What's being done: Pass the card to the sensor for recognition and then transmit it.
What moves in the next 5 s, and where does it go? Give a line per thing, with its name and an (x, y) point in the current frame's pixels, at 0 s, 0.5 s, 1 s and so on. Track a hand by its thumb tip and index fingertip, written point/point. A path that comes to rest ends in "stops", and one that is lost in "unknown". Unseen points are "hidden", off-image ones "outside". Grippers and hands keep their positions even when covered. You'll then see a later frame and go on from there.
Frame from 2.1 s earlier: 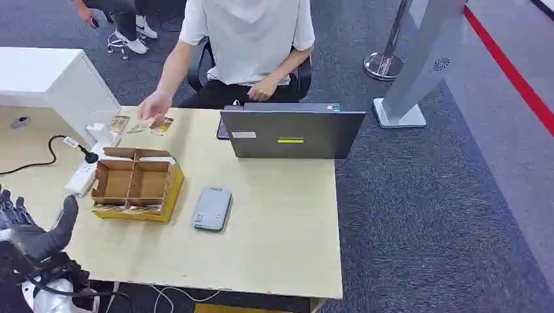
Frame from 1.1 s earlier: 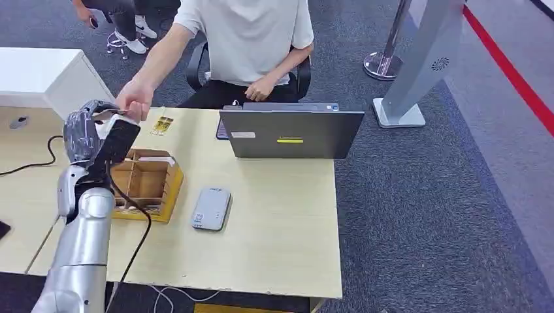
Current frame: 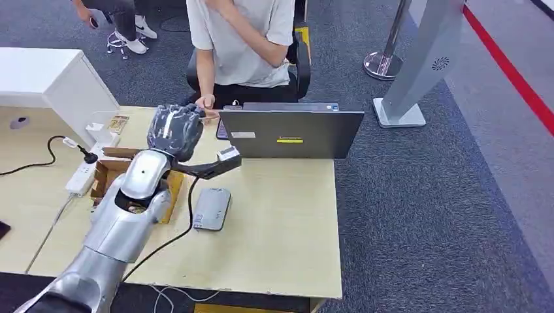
gold card: (202, 118) (228, 150) (224, 169) (213, 182) hidden hidden hidden hidden (179, 88) (149, 99) (135, 108)
robot hand: (199, 124)/(198, 108) (229, 154)/(231, 137) (227, 171)/(233, 158) (214, 186)/(217, 173) (206, 194)/(209, 181) (216, 199)/(218, 187) (201, 170)/(202, 158) (170, 119)/(164, 99) (157, 106)/(144, 62) (181, 149)/(173, 98) (178, 176)/(174, 126)
human hand on the left: (210, 105)/(209, 114) (209, 104)/(215, 114) (211, 104)/(216, 113) (210, 104)/(216, 113) (211, 104)/(218, 112) (210, 104)/(216, 113) (204, 107)/(213, 116) (190, 105)/(200, 113) (174, 91)/(178, 99) (149, 93)/(152, 99) (138, 102)/(138, 108)

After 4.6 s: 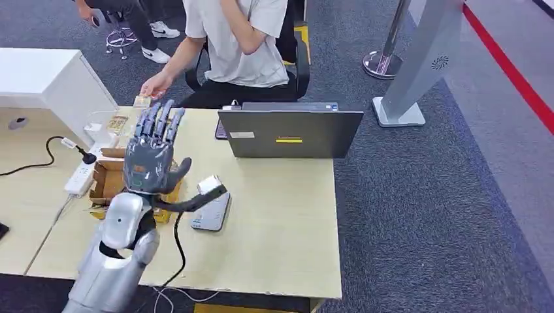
gold card: (142, 102) (134, 109) (126, 116) (118, 124) stops
gold card: hidden hidden hidden (137, 209) (137, 209) (137, 209) (137, 209) (136, 211) (133, 210) (127, 252) hidden
robot hand: (188, 160)/(182, 109) (176, 180)/(172, 131) (164, 200)/(162, 152) (151, 220)/(152, 174) (140, 222)/(138, 175) (132, 221)/(128, 177) (126, 216)/(123, 188) (124, 213)/(123, 199) (123, 210)/(122, 196) (119, 192)/(119, 177) (118, 139)/(116, 125)
human hand on the left: (144, 94)/(147, 99) (136, 104)/(136, 110) (129, 114)/(124, 120) (121, 124)/(113, 131) (123, 124)/(114, 132) (125, 123)/(116, 132) (129, 109)/(122, 118) (194, 106)/(198, 116) (210, 108)/(217, 118) stops

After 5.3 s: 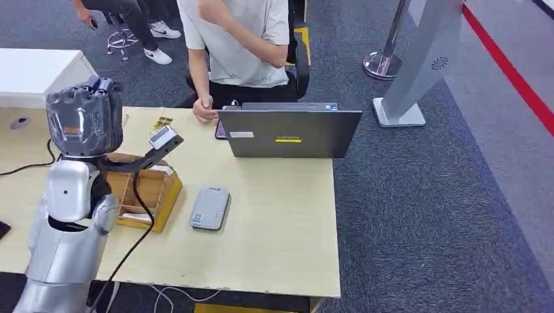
yellow cardboard box with dividers: (135, 192) (135, 192) (135, 192) (150, 192) stops
robot hand: (119, 98)/(116, 83) (143, 143)/(127, 92) (152, 215)/(140, 169) (116, 229)/(107, 181) (106, 223)/(93, 176) (111, 220)/(100, 173) (119, 218)/(108, 172) (127, 216)/(117, 170) (125, 221)/(116, 174) (122, 223)/(113, 176) (119, 220)/(113, 185)
human hand on the left: (208, 105)/(215, 116) (162, 101)/(161, 110) (158, 153)/(130, 159) (173, 150)/(150, 157) stops
human hand on the right: (203, 2)/(199, 7) (231, 65)/(232, 73) (277, 103)/(285, 109) stops

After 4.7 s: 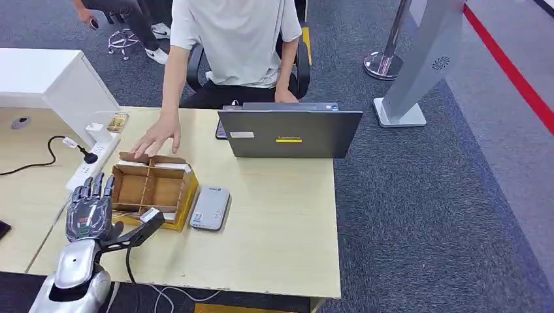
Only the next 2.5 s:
gold card: (121, 214) (123, 213) (122, 202) (117, 179) (144, 141) (171, 102)
robot hand: (120, 223)/(112, 176) (119, 218)/(114, 191) (117, 206)/(114, 192) (114, 184)/(113, 171) (125, 132)/(119, 107) (136, 80)/(126, 43)
human hand on the left: (175, 152)/(150, 156) (173, 152)/(148, 158) (172, 152)/(148, 158) (173, 153)/(151, 156) (168, 127)/(158, 135) (163, 101)/(164, 113)

